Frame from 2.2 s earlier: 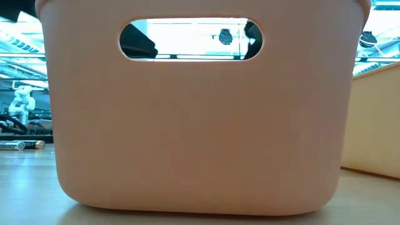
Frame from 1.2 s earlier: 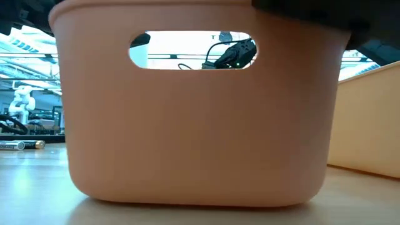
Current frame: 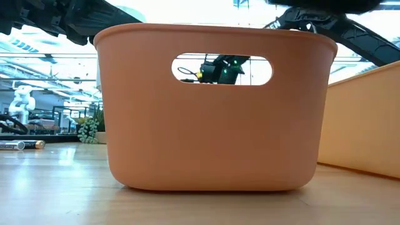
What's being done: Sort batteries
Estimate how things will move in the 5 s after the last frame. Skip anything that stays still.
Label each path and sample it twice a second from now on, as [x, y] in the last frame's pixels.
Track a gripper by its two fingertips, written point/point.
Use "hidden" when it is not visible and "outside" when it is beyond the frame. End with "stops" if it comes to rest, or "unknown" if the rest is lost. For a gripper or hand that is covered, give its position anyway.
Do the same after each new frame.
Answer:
left gripper: [154, 42]/[151, 35] [174, 68]/[167, 64] [194, 94]/[184, 92] [210, 116]/[197, 116] [220, 133]/[205, 133] [228, 129]/[216, 129] [221, 132]/[209, 132] [218, 136]/[210, 136] [219, 134]/[214, 134] [233, 117]/[228, 117] [259, 84]/[256, 84]
right gripper: [275, 78]/[256, 78] [277, 81]/[262, 78] [280, 83]/[267, 78] [289, 92]/[278, 87] [309, 112]/[296, 108] [312, 117]/[300, 114] stops

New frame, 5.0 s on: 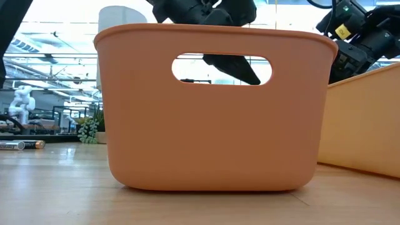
left gripper: [259, 84]/[256, 84] [262, 79]/[258, 82] [261, 79]/[257, 82] [259, 80]/[254, 84] [256, 69]/[251, 73] [214, 17]/[211, 22] [204, 3]/[202, 9] [202, 6]/[200, 12] [200, 8]/[198, 15] stops
right gripper: [314, 119]/[301, 116] [331, 121]/[318, 118] [350, 125]/[338, 123] [370, 130]/[358, 128] [381, 134]/[369, 133] [378, 139]/[369, 137] [377, 139]/[370, 137] [370, 132]/[363, 130] [362, 124]/[356, 123] [356, 118]/[349, 117] [349, 111]/[343, 109]

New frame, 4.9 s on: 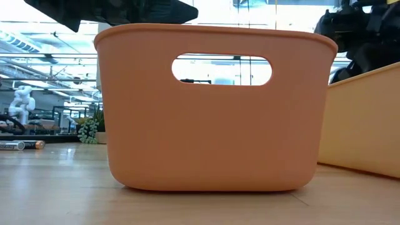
left gripper: [198, 10]/[196, 17] [198, 10]/[196, 17] [198, 10]/[196, 17] [198, 11]/[196, 18] [196, 17]/[195, 23] [195, 19]/[193, 24] stops
right gripper: [353, 116]/[347, 114] [331, 91]/[325, 89] [334, 115]/[322, 115] [319, 126]/[306, 126] [311, 135]/[297, 135] [304, 138]/[292, 138] [300, 139]/[291, 139] [298, 139]/[291, 139] [297, 137]/[292, 137] [299, 123]/[294, 123] [301, 99]/[295, 98]

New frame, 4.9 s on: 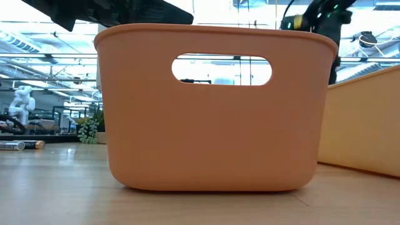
right gripper: [306, 103]/[301, 103] [279, 81]/[271, 77] [254, 67]/[244, 59] [239, 83]/[230, 75] [223, 100]/[216, 91] [211, 98]/[207, 90] [209, 86]/[204, 80] [226, 72]/[219, 66] [246, 58]/[238, 52] [266, 43]/[257, 37] [288, 45]/[280, 39]

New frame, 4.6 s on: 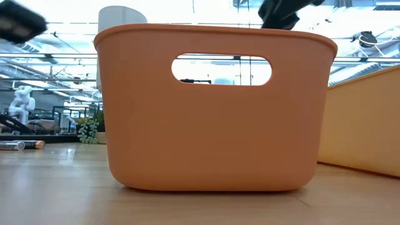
left gripper: outside outside [339, 63]/[334, 66] [362, 91]/[355, 93] [366, 90]/[355, 93] [361, 74]/[340, 82] [297, 34]/[283, 39] outside outside outside outside
right gripper: [270, 41]/[261, 34] [293, 47]/[285, 40] [316, 53]/[310, 46] [325, 56]/[320, 50] [322, 54]/[317, 48] [323, 54]/[318, 48] [324, 54]/[319, 48] [323, 54]/[319, 47] [322, 53]/[318, 47] stops

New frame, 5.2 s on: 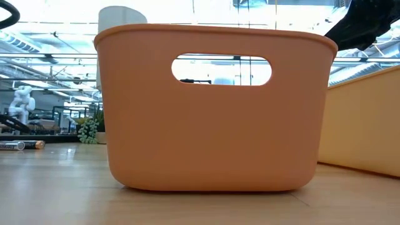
gray cylindrical battery: hidden hidden [89, 47] [196, 6] [291, 30] [318, 51] [335, 63] hidden hidden hidden hidden
left gripper: outside outside [88, 55]/[91, 47] [198, 13]/[195, 6] [296, 31]/[289, 31] [323, 55]/[316, 54] [340, 69]/[330, 68] [317, 52]/[304, 53] [243, 46]/[229, 48] [158, 89]/[138, 89] [131, 111]/[111, 109]
right gripper: [320, 52]/[316, 46] [319, 51]/[315, 45] [318, 50]/[314, 44] [316, 49]/[312, 43] [306, 43]/[301, 37] stops

